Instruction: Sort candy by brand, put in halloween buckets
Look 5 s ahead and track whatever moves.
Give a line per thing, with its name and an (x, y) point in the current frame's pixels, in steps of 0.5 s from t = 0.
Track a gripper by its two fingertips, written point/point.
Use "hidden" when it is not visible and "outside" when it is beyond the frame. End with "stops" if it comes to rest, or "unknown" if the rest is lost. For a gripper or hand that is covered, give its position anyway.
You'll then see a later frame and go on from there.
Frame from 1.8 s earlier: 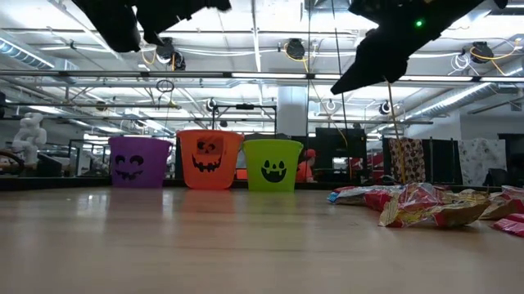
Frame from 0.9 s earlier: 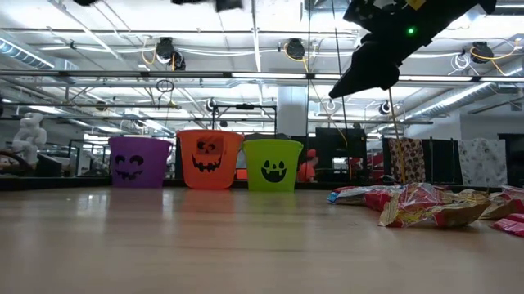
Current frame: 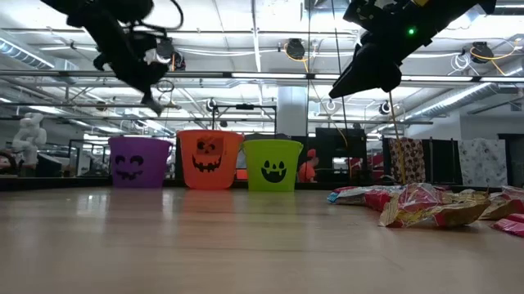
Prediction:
robot's left gripper: (149, 93)/(149, 93) (137, 110)/(145, 115) (195, 66)/(199, 60) (209, 45)/(206, 36) (206, 54)/(202, 47) (201, 63)/(198, 53) (208, 52)/(207, 44) (206, 59)/(205, 52) stops
robot's right gripper: (331, 95)/(334, 88) (331, 95)/(334, 88) (336, 104)/(342, 99) (385, 135)/(393, 137) (424, 161)/(426, 158) (335, 109)/(342, 118) (397, 170)/(396, 172) (397, 175)/(396, 175) (396, 187)/(397, 189) (391, 186)/(391, 187) (405, 193)/(399, 192)

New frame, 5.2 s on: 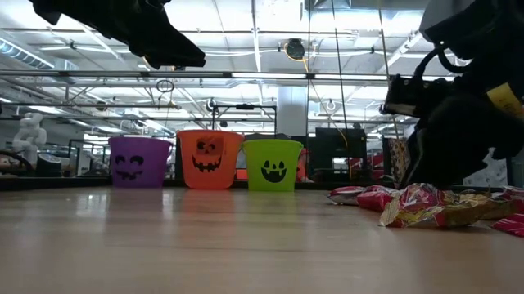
white and blue Hershey's bar: (362, 196) (361, 187) (353, 169) (341, 137) (342, 133) (343, 131) (342, 132) (340, 132) (337, 132) hidden hidden
white and blue Hershey's bar: (400, 195) hidden (410, 166) (397, 137) (398, 134) (399, 133) (399, 133) hidden hidden hidden hidden
robot's left gripper: (204, 62)/(203, 56) (205, 61)/(204, 55) (205, 61)/(204, 55) (253, 110)/(253, 105) (306, 152)/(307, 144) (318, 156)/(316, 152) (314, 163)/(313, 163) (314, 158)/(314, 158) (315, 151)/(315, 151) (312, 57)/(312, 57) outside
robot's right gripper: (403, 207)/(399, 205) (396, 207)/(396, 207) (382, 164)/(381, 164) (372, 131)/(371, 131) (374, 129)/(373, 129) (374, 128)/(373, 128) (374, 128)/(373, 128) (377, 130)/(374, 132) (390, 145)/(386, 147) (381, 140)/(378, 142) (387, 138)/(383, 142)

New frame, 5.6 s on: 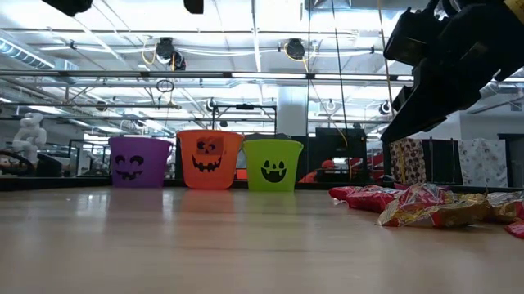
white and blue Hershey's bar: hidden hidden (161, 65) (150, 109) hidden hidden hidden hidden hidden hidden hidden
robot's left gripper: outside outside (145, 49)/(145, 49) (137, 117)/(137, 118) (140, 93)/(145, 100) (174, 73)/(178, 68) (200, 51)/(200, 42) (196, 53)/(195, 44) (199, 49)/(198, 42) (200, 49)/(199, 41) (203, 40)/(203, 31)
robot's right gripper: (388, 136)/(384, 140) (387, 135)/(383, 139) (390, 139)/(384, 141) (388, 140)/(382, 142) (387, 142)/(382, 143) (400, 136)/(397, 134) (400, 157)/(399, 157) (428, 182)/(426, 176) (434, 197)/(434, 197) (375, 104)/(375, 104) outside

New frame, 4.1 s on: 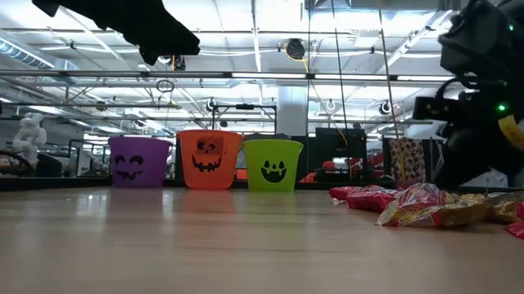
gold Haribo packet: (424, 195) hidden hidden hidden hidden (301, 32) (300, 34) (302, 35) hidden hidden hidden
robot's left gripper: (199, 50)/(198, 42) (201, 47)/(200, 39) (207, 36)/(206, 26) (235, 49)/(236, 41) (242, 29)/(243, 18) (251, 13)/outside (288, 33)/(289, 18) (293, 31)/(294, 24) (293, 31)/(293, 29) (285, 17)/(285, 15) outside
robot's right gripper: (429, 193)/(429, 193) (361, 67)/(361, 67) outside outside outside (319, 27)/(319, 27) (317, 28)/(317, 28) (317, 29)/(317, 29) (317, 32)/(317, 33) (332, 20)/(332, 38) (344, 33)/(343, 52)

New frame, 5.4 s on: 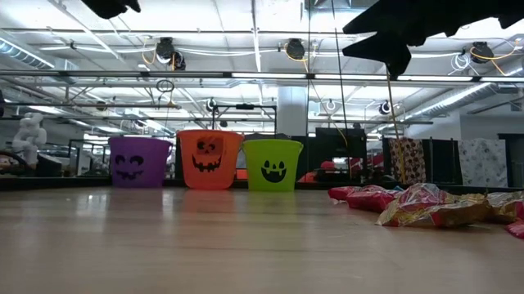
red candy packet: (355, 194) (355, 194) (355, 194) (355, 194) (355, 194) (354, 191) (353, 189) (341, 154) (318, 80) (320, 73) (322, 75)
robot's left gripper: outside (214, 83)/(215, 83) (207, 114)/(214, 113) (231, 40)/(233, 28) (240, 50)/(237, 40) (251, 64)/(248, 57) (251, 63)/(249, 56) (251, 64)/(248, 57) (241, 78)/(239, 70) (235, 85)/(233, 77) (235, 85)/(234, 78)
robot's right gripper: (344, 31)/(343, 51) (343, 39)/(342, 56) (341, 43)/(341, 59) (357, 86)/(357, 96) (377, 155)/(374, 155) (378, 180)/(372, 177) (382, 194)/(380, 194) (372, 177)/(372, 177) (337, 81)/(337, 81) (344, 77)/(344, 77) (344, 76)/(344, 76)

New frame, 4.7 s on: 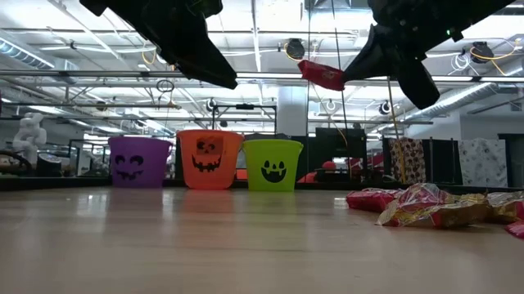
red candy packet: (322, 75) (322, 74) (302, 64) (290, 61) (286, 87) (282, 119) (280, 134) (279, 140) hidden hidden hidden
robot's left gripper: (235, 85)/(234, 77) (235, 85)/(234, 78) (237, 83)/(236, 75) (238, 82)/(237, 80) (246, 75)/(249, 77) (249, 72)/(253, 72) (252, 67)/(256, 67) stops
robot's right gripper: (344, 77)/(344, 77) (339, 69)/(339, 69) (320, 65)/(320, 65) (302, 67)/(302, 67) (294, 83)/(294, 83) (291, 124)/(291, 124) (291, 128)/(291, 128) (291, 140)/(291, 140) (292, 141)/(292, 141) (283, 110)/(289, 112) (319, 77)/(320, 86)

